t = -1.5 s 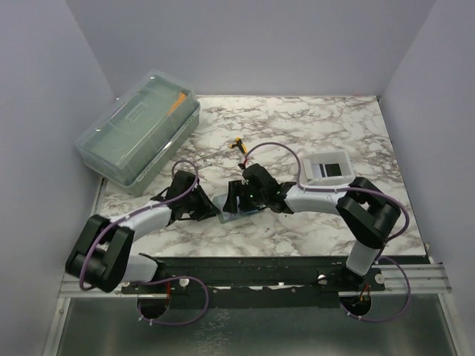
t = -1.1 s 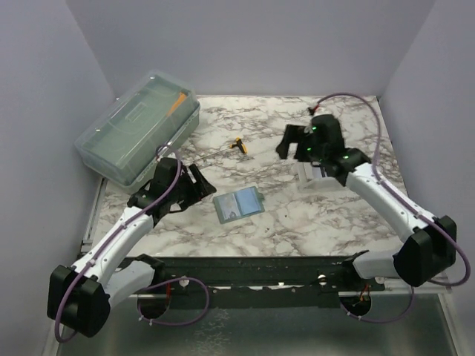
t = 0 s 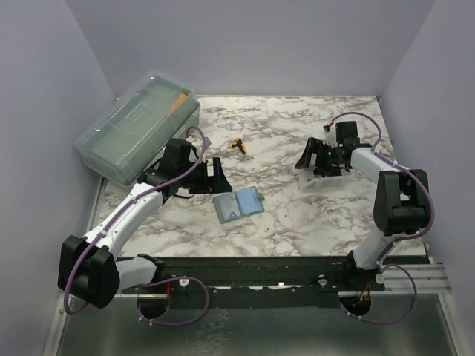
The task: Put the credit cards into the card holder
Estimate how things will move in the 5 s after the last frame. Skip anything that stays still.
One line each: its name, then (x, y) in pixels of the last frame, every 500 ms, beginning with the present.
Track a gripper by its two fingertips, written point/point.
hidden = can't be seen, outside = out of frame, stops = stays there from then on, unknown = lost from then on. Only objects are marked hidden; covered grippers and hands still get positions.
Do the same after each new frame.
robot's left gripper: (214, 190)/(232, 189) (214, 190)/(232, 189) (223, 192)/(240, 189) (277, 188)/(284, 185) (293, 187)/(299, 184) (297, 185)/(302, 182) (298, 184)/(303, 182) (297, 184)/(302, 181) (299, 179)/(304, 177) stops
robot's right gripper: (297, 166)/(313, 172) (303, 166)/(309, 169) (302, 165)/(311, 168) (302, 166)/(315, 171) (301, 167)/(314, 173) (304, 164)/(311, 168) (305, 163)/(315, 167) (305, 156)/(322, 161) (303, 164)/(319, 167) (302, 163)/(313, 166) (303, 166)/(321, 168)

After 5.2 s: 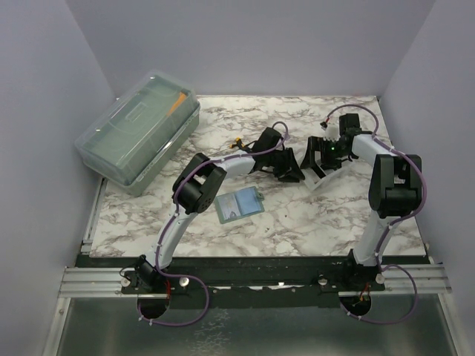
robot's left gripper: (298, 179)/(303, 177) (297, 181)/(302, 178) (297, 182)/(302, 179) (297, 182)/(302, 180) (296, 181)/(301, 178) (296, 180)/(300, 178) (295, 181)/(300, 179) (294, 182)/(299, 180) (294, 177)/(298, 175) (291, 172)/(295, 170) (291, 172)/(295, 169)
robot's right gripper: (301, 167)/(318, 169) (298, 166)/(312, 170) (302, 167)/(309, 169) (301, 167)/(310, 170) (298, 170)/(314, 175) (300, 168)/(309, 171) (303, 167)/(305, 167) (304, 167)/(304, 167) (299, 170)/(312, 175) (302, 172)/(307, 176) (300, 168)/(306, 173)

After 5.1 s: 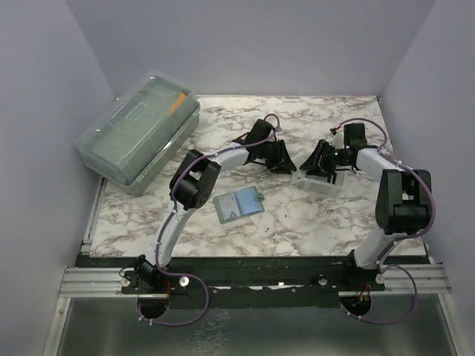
gray credit card with black stripe: (318, 175) (318, 175) (318, 175) (318, 169) (320, 164) (294, 167) (257, 176) (250, 175) (244, 175) (239, 183) (234, 192)
robot's left gripper: (290, 172)/(295, 169) (290, 171)/(294, 168) (291, 172)/(295, 169) (285, 174)/(292, 171) (277, 178)/(286, 175) (248, 180)/(262, 174) (231, 182)/(243, 173) (228, 184)/(237, 172) (233, 183)/(238, 175) (238, 177)/(238, 177) (233, 180)/(233, 180)
robot's right gripper: (300, 168)/(306, 172) (302, 168)/(304, 170) (307, 171)/(309, 173) (315, 170)/(315, 170) (319, 164)/(319, 164) (311, 164)/(311, 164) (250, 185)/(250, 185) (248, 181)/(248, 181) (248, 177)/(248, 177) (248, 180)/(248, 180) (248, 181)/(255, 185)

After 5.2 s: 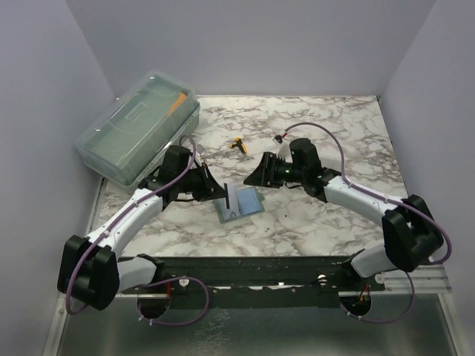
gray credit card with black stripe: (232, 197) (232, 203) (234, 208) stops
robot's left gripper: (227, 194)/(227, 194) (229, 208)/(229, 208) (231, 210)/(231, 210) (232, 206)/(232, 206) (233, 207)/(233, 207) (234, 203)/(234, 203) (234, 205)/(234, 205) (235, 204)/(235, 204) (233, 206)/(233, 206) stops
robot's right gripper: (245, 182)/(253, 183) (247, 194)/(247, 194) (250, 197)/(250, 197) stops

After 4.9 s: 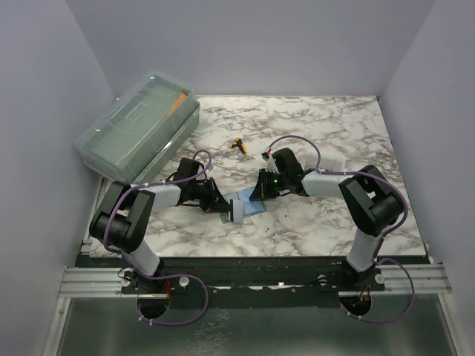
gray credit card with black stripe: (237, 211) (239, 208) (240, 205) (242, 202) (244, 201) (247, 200) (249, 199) stops
robot's left gripper: (232, 208)/(232, 208) (234, 205)/(234, 205) (235, 201)/(235, 201) (236, 198)/(236, 198) (234, 198)/(234, 198) (240, 198)/(240, 198) (244, 197)/(244, 197) (248, 196)/(249, 195) (245, 200)/(250, 197) (239, 198)/(248, 194) (212, 199)/(228, 188)
robot's right gripper: (251, 199)/(251, 199) (250, 199)/(250, 199) (251, 200)/(251, 200) (255, 203)/(258, 203) (255, 204)/(256, 204) (254, 204)/(255, 204) (258, 200)/(262, 201) (259, 197)/(261, 197) (258, 197)/(261, 197) (259, 198)/(264, 199) (260, 196)/(271, 197)

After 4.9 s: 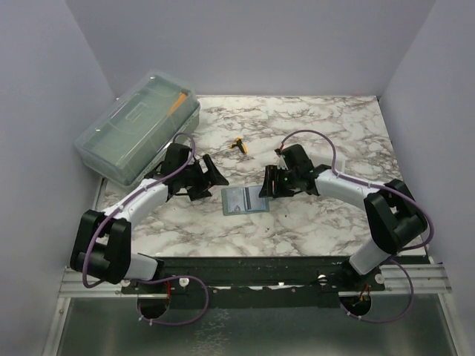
robot's left gripper: (213, 194)/(229, 183) (220, 205)/(233, 192) (233, 194)/(244, 181) (249, 200)/(261, 190) (249, 197)/(251, 195) (249, 200)/(249, 200) stops
robot's right gripper: (260, 195)/(272, 196) (257, 197)/(266, 198) (252, 200)/(261, 202) (270, 186)/(277, 187) (266, 191)/(271, 192) (265, 194)/(268, 194) (265, 195)/(268, 195) (263, 195)/(268, 196) (265, 196)/(265, 196) (258, 198)/(258, 198) (255, 198)/(255, 198)

